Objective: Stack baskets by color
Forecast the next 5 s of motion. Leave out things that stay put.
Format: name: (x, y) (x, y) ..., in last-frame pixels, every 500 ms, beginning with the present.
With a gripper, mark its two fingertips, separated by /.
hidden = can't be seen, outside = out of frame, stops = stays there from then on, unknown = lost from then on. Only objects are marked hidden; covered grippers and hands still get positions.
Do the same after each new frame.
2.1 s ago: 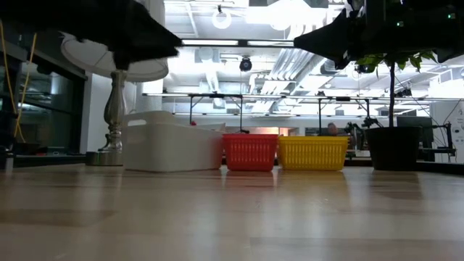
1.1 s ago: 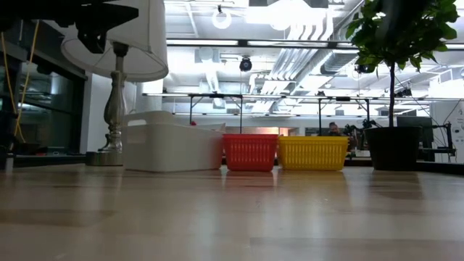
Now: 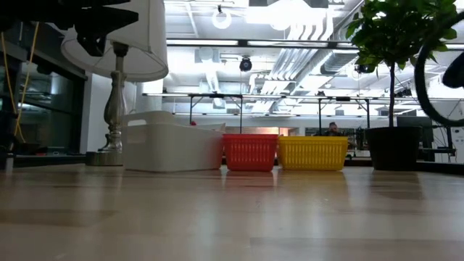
white plastic basket: hidden hidden hidden (342, 7) (266, 9) (221, 27) (199, 64) (188, 77) (191, 78) (196, 78) (205, 88)
white plastic basket: (173, 136) (173, 136) (173, 136) (173, 136) (173, 136) (173, 136) (173, 136) (173, 136) (172, 136) (171, 135) (185, 130)
white plastic basket: (172, 148) (172, 148) (172, 148) (172, 148) (172, 148) (172, 148) (172, 148) (172, 148) (171, 148) (170, 147) (183, 145)
red plastic basket: (250, 152) (250, 152) (250, 152) (250, 152) (250, 152) (250, 152) (250, 152) (250, 152) (250, 152) (250, 152) (263, 152)
yellow plastic basket: (312, 153) (312, 153) (312, 153) (312, 153) (312, 153) (312, 153) (312, 153) (312, 153) (312, 153) (312, 153) (324, 153)
robot's left gripper: (141, 17)/(136, 1) (141, 17)/(136, 1) (141, 16)/outside (141, 13)/outside (140, 13)/outside (137, 6)/outside (137, 6)/outside outside stops
robot's right gripper: outside outside (458, 69)/(458, 69) (313, 14)/(313, 14) (260, 18)/(260, 18) (243, 32)/(243, 32) (226, 67)/(226, 67) (212, 81)/(212, 81) (212, 84)/(212, 84) (219, 90)/(219, 90) (225, 93)/(225, 93)

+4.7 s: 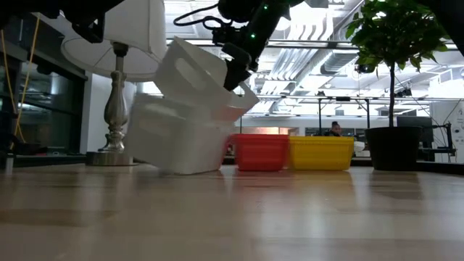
white plastic basket: (204, 84) (206, 91) (204, 64) (210, 29) (201, 45) (207, 56) (209, 62) (208, 66) (205, 68) (203, 71) (200, 77)
white plastic basket: (181, 128) (188, 130) (193, 130) stops
white plastic basket: (178, 143) (187, 146) (193, 146) stops
robot's right gripper: (224, 93)/(224, 93) (222, 92)/(222, 92) (211, 79)/(211, 79) (204, 54)/(204, 54) (204, 77)/(204, 77) (204, 91)/(204, 91) (209, 104)/(209, 104) (212, 108)/(212, 108) (213, 110)/(213, 110) (212, 111)/(212, 111) (215, 108)/(217, 111)

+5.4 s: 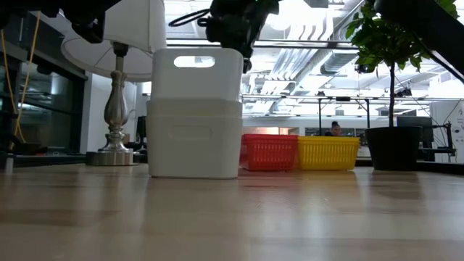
white plastic basket: (196, 83) (196, 83) (196, 83) (196, 83) (196, 83) (196, 83) (198, 100) (200, 114) stops
robot's left gripper: outside outside outside outside (141, 11)/outside (178, 29)/(179, 29) (202, 46)/(202, 46) (199, 56)/(199, 56) (160, 22)/(160, 22) (158, 40)/(158, 40) (131, 40)/(131, 40)
robot's right gripper: (219, 79)/(220, 84) (258, 100)/(258, 106) (288, 91)/(287, 91) (282, 56)/(282, 57) (312, 45)/(312, 45) (300, 54)/(300, 54) stops

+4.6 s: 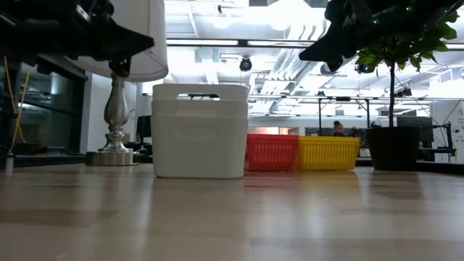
robot's left gripper: (157, 43)/(157, 43) (123, 38)/(123, 38) (111, 49)/(111, 49) (115, 52)/(115, 52) stops
robot's right gripper: (299, 57)/(299, 57) (299, 57)/(299, 57) (300, 56)/(300, 56) (330, 50)/(330, 50) (351, 59)/(351, 59) (361, 50)/(361, 50) (367, 55)/(367, 55) (367, 60)/(367, 60) stops

